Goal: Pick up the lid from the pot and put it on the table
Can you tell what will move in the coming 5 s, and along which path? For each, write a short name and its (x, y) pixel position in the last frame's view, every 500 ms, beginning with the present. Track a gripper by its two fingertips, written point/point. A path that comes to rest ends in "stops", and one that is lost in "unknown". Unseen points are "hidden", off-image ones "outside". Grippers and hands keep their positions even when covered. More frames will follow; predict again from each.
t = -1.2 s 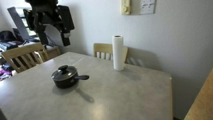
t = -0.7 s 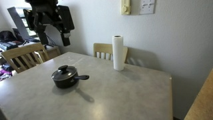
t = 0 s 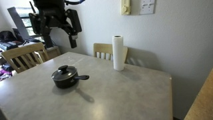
black robot gripper: (50, 47)/(74, 47) (54, 45)/(74, 45) (58, 43)/(74, 43) (62, 42)/(74, 42) (60, 43)/(70, 44) (54, 51)/(56, 52) (55, 57)/(57, 59) (57, 63)/(58, 65) (62, 65)/(63, 68) (64, 67)/(65, 70) (63, 68)/(64, 70)

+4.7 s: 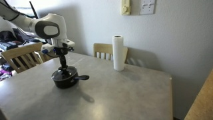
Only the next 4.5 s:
glass pot lid: (64, 73) (62, 73) (58, 68) (61, 65) (75, 72) (87, 85) (89, 102) (91, 104) (91, 106) (93, 106)
black robot gripper: (64, 68)/(65, 71) (62, 67)/(63, 69) (58, 62)/(59, 64) (60, 59)/(61, 60) (72, 63)/(76, 64) (84, 79)/(88, 79) (86, 96)/(91, 96) (88, 99)/(93, 98) (88, 101)/(93, 101) (89, 101)/(96, 101)

